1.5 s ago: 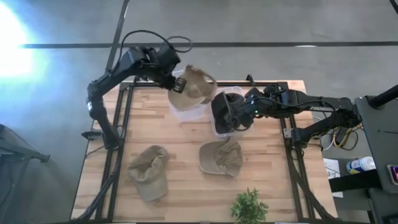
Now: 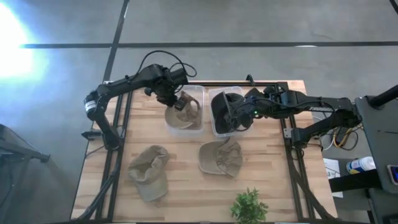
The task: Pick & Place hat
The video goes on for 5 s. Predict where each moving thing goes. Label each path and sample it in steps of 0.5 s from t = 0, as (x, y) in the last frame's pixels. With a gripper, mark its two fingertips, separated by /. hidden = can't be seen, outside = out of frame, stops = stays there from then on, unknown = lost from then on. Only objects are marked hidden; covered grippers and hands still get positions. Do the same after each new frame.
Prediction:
khaki baseball cap: (149, 172) (149, 172) (149, 172) (149, 172) (153, 170) (172, 161) (179, 161) (180, 166) (182, 169) (182, 172) (180, 175)
robot's left gripper: (170, 104)/(171, 105) (170, 101)/(175, 105) (159, 147)/(161, 154) (152, 184)/(153, 192) (144, 187)/(147, 193) (174, 169)/(178, 174) (165, 155)/(169, 160) (163, 167)/(167, 171) (169, 173)/(172, 177) (166, 178)/(169, 182) (170, 180)/(173, 185)
robot's right gripper: (243, 107)/(249, 101) (243, 107)/(249, 101) (243, 108)/(249, 102) (243, 109)/(249, 103) (240, 110)/(246, 104) (240, 112)/(246, 106) (237, 141)/(241, 135) (209, 168)/(213, 166) (198, 180)/(203, 178) stops

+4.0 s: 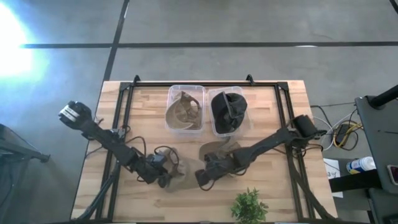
khaki baseball cap: (182, 169) (182, 172) (180, 175) (179, 175) (180, 166) (184, 142) (189, 118) (191, 104) (191, 106) (195, 109) (196, 110)
robot's left gripper: (169, 173)/(172, 177) (166, 178)/(169, 182) (170, 180)/(173, 185) (172, 181)/(174, 185) (172, 172)/(175, 177) (161, 160)/(161, 167) (156, 139)/(157, 146) (156, 120)/(159, 126) stops
robot's right gripper: (198, 180)/(203, 178) (199, 181)/(205, 178) (200, 180)/(206, 177) (187, 182)/(191, 178) (190, 177)/(190, 177) (203, 130)/(203, 130) (204, 112)/(204, 112) (204, 109)/(204, 109) (195, 116)/(195, 116) (192, 124)/(194, 122) (188, 115)/(192, 109)

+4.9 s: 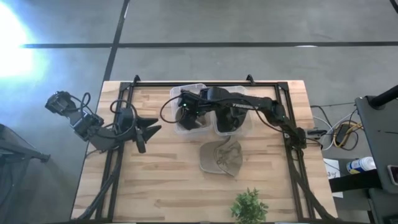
khaki baseball cap: (221, 157) (221, 157) (221, 157) (220, 157) (219, 156) (203, 133) (194, 112) (190, 111) stops
robot's left gripper: (157, 119)/(160, 125) (158, 121)/(161, 127) (161, 133)/(164, 139) (163, 142)/(166, 146) (164, 142)/(166, 146) (164, 146)/(166, 150) (164, 145)/(166, 149) (164, 145)/(166, 149) (164, 144)/(166, 149) (166, 143)/(165, 150) (166, 121)/(167, 127)
robot's right gripper: (189, 115)/(193, 109) (194, 136)/(195, 129) (215, 170)/(213, 163) (211, 177)/(211, 169) (210, 166)/(211, 164) (195, 138)/(195, 138) (193, 98)/(193, 98) (185, 108)/(185, 108) (191, 104)/(195, 101) (213, 115)/(216, 110) (257, 110)/(259, 106)

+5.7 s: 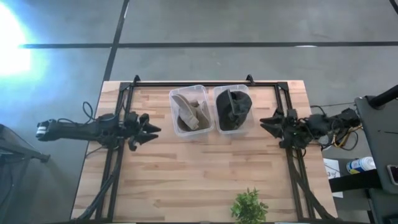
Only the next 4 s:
robot's right gripper: (261, 124)/(260, 120) (254, 133)/(254, 130) (252, 135)/(252, 131) (252, 135)/(252, 131) (252, 134)/(252, 131) (252, 135)/(252, 130) (257, 144)/(255, 140) (253, 138)/(252, 134) (252, 139)/(251, 135)

